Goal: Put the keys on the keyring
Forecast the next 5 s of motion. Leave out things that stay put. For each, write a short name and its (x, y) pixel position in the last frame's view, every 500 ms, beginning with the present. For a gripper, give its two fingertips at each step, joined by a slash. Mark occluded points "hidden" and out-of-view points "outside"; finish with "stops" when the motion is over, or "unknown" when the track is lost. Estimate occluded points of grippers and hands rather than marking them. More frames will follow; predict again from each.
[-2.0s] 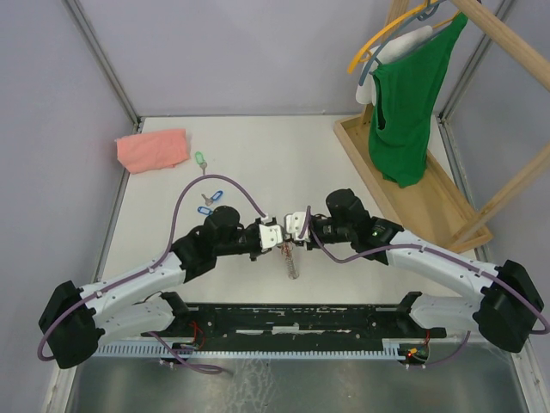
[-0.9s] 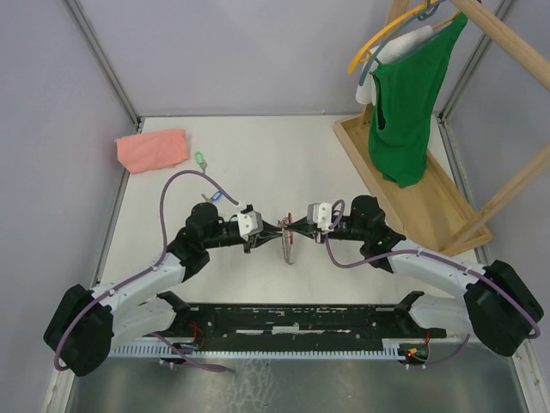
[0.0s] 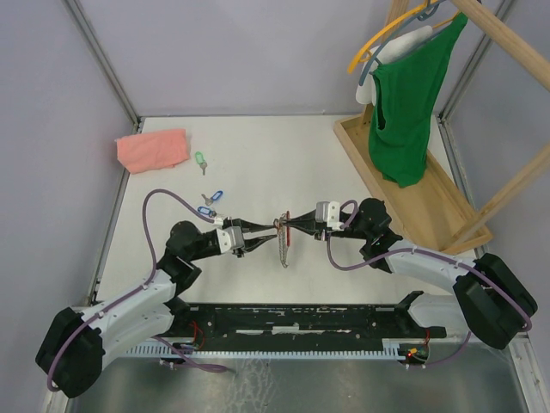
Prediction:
metal keyring holder with red handle: (284, 239) (284, 239) (284, 240) (295, 242) (289, 251) (284, 253) (292, 254) (291, 253) stops
robot's left gripper: (275, 227)/(277, 233) (278, 225)/(280, 231) (280, 222)/(282, 228) (284, 224)/(284, 226) (284, 231)/(284, 231) (283, 233)/(283, 233) (285, 238)/(285, 238) (284, 241)/(284, 241) (279, 232)/(281, 241) (281, 230)/(283, 237) (283, 234)/(283, 234)
robot's right gripper: (283, 222)/(283, 222) (284, 224)/(284, 224) (283, 225)/(283, 225) (284, 223)/(284, 223) (284, 229)/(284, 229) (285, 234)/(285, 231) (286, 237)/(285, 234) (285, 238)/(285, 238) (284, 232)/(284, 232) stops

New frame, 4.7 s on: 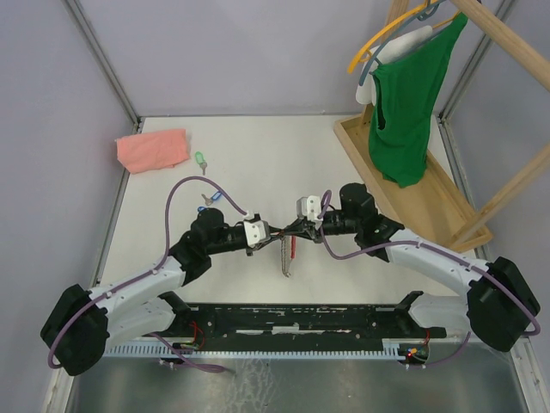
metal keyring holder with red handle: (288, 251) (293, 247) (290, 242) (290, 239) (296, 241) (290, 238) (286, 238) (284, 240) (290, 249) (294, 254) (294, 248)
key with red tag: (277, 234) (280, 232) (279, 230) (277, 229) (276, 230) (279, 227) (280, 229) (282, 232) (283, 237) (282, 244) (280, 247)
robot's left gripper: (282, 232)/(283, 235) (285, 232)/(285, 232) (280, 229)/(280, 229) (282, 229)/(282, 229) (281, 228)/(283, 235) (275, 226)/(279, 238) (274, 219)/(278, 229) (279, 220)/(281, 228) (285, 228)/(286, 230) (284, 233)/(284, 233) (284, 237)/(284, 237)
robot's right gripper: (283, 231)/(283, 231) (281, 227)/(281, 227) (281, 224)/(281, 224) (280, 221)/(280, 221) (277, 219)/(277, 219) (284, 212)/(284, 212) (284, 217)/(284, 217) (283, 223)/(283, 223) (282, 227)/(282, 227) (284, 230)/(284, 228) (289, 236)/(288, 229)

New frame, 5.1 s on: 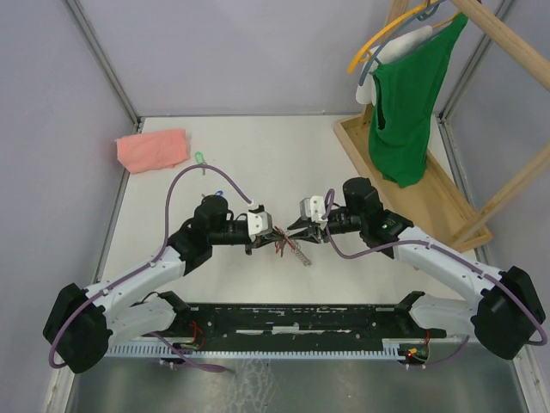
metal keyring holder with red handle: (294, 247) (295, 251) (293, 254) (290, 255) (285, 244) (289, 236) (295, 232) (293, 226) (309, 221) (319, 220) (319, 220)
key with red tag: (279, 248) (281, 249) (281, 247) (278, 240) hidden hidden (286, 227) (290, 219) (289, 209) stops
key with black tag: hidden hidden hidden hidden hidden hidden (282, 226) hidden hidden (305, 188) (305, 188)
robot's left gripper: (284, 237)/(284, 237) (285, 240)/(285, 240) (285, 239)/(285, 240) (284, 232)/(284, 234) (284, 227)/(285, 230) (280, 229)/(281, 234) (265, 214)/(270, 223) (251, 202)/(261, 212) (212, 193)/(238, 197) (198, 199)/(223, 196) (180, 195)/(204, 187)
robot's right gripper: (289, 237)/(288, 229) (285, 238)/(285, 234) (285, 237)/(285, 237) (283, 231)/(283, 231) (281, 223)/(281, 223) (283, 211)/(283, 211) (287, 213)/(287, 213) (290, 204)/(290, 204) (290, 182)/(290, 182) (303, 194)/(312, 190) (330, 188)/(361, 181)

